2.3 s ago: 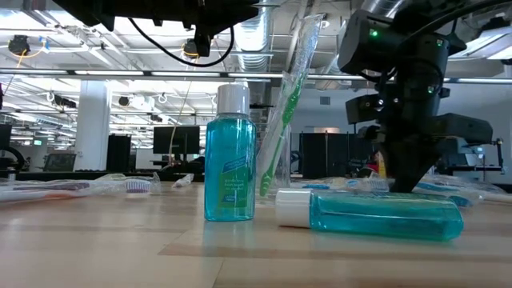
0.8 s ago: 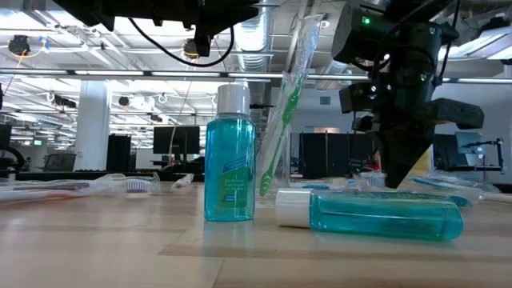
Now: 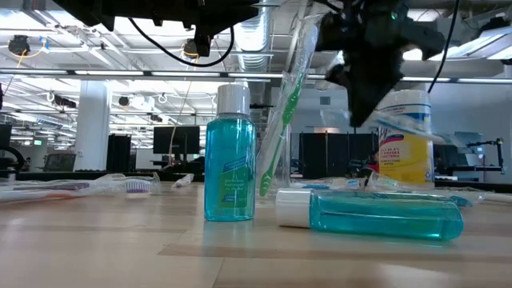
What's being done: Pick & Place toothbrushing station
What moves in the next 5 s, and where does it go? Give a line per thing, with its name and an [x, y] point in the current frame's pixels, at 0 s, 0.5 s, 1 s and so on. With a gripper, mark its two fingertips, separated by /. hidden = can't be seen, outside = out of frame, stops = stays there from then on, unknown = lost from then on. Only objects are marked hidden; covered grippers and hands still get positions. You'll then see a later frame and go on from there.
wrapped blue toothbrush: [392, 125] [361, 72] [334, 26] [324, 9] [320, 5] [308, 4] [303, 5] [302, 5] stops
robot's left gripper: [258, 11]/[259, 1] [258, 11]/[259, 1] [258, 11]/[259, 0] [258, 11]/[259, 0] [258, 11]/[259, 0] [258, 6]/outside outside outside outside outside outside
robot's right gripper: [354, 124]/[353, 124] [323, 64]/[322, 64] [298, 5]/[297, 7] outside outside outside outside outside outside outside outside

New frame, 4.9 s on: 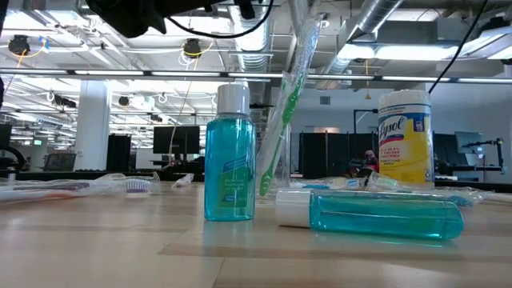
wrapped blue toothbrush: [298, 5] hidden [274, 5] [271, 10] [276, 34] [273, 61] [264, 80] [260, 96] [256, 113] [254, 124] [254, 130]
robot's left gripper: outside outside outside outside [295, 26]/[296, 26] [293, 47]/[294, 47] [287, 70]/[288, 69] [276, 90]/[277, 90] [273, 95]/[275, 94] [270, 96]/[275, 94] [262, 93]/[268, 91]

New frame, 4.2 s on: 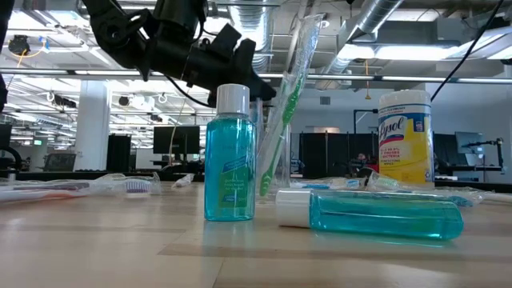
wrapped blue toothbrush: [254, 120] [254, 126] [253, 133] [253, 138] stops
robot's left gripper: [271, 96]/[275, 94] [270, 96]/[275, 94] [257, 83]/[263, 80] [254, 81]/[260, 78] [227, 108]/[232, 106] [195, 135]/[202, 133] [187, 142]/[194, 140] [172, 160]/[180, 158] [169, 168]/[177, 165] [172, 176]/[180, 173] [176, 182]/[189, 177]

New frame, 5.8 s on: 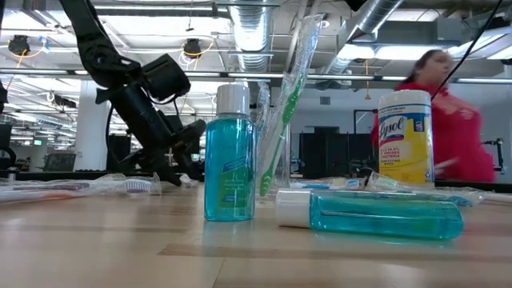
wrapped purple toothbrush: [186, 181] [186, 181] [188, 182] [188, 182] [192, 161] [199, 130] [211, 62] [215, 18] hidden hidden hidden
robot's left gripper: [179, 186]/[193, 181] [183, 185]/[192, 181] [188, 183]/[189, 183] [188, 182]/[189, 182] [190, 181]/[191, 180] [208, 126]/[209, 125] [211, 60]/[212, 59] [215, 20]/[215, 18] outside outside outside

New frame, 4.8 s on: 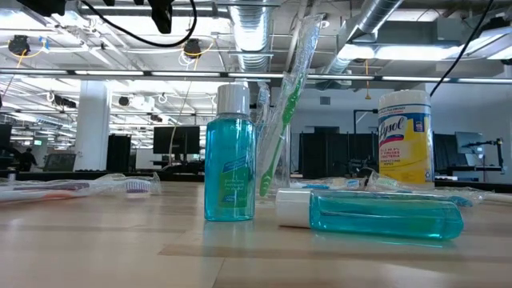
wrapped purple toothbrush: hidden hidden hidden hidden hidden hidden hidden hidden [223, 5] [243, 7] [262, 12]

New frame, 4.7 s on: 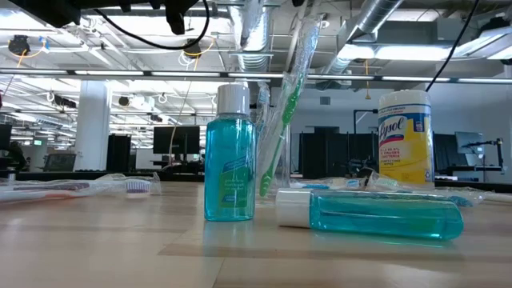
wrapped purple toothbrush: [253, 8] [268, 15] [281, 26] [278, 46] [277, 60] [274, 72] [270, 84] [266, 98] [266, 101] [270, 113] [283, 116]
robot's right gripper: outside outside outside [278, 5]/[277, 6] [275, 22]/[274, 23] [269, 40]/[268, 42] [263, 58]/[260, 62] [260, 75]/[258, 77] [262, 69]/[256, 79] [270, 62]/[261, 79] [277, 51]/[268, 69]

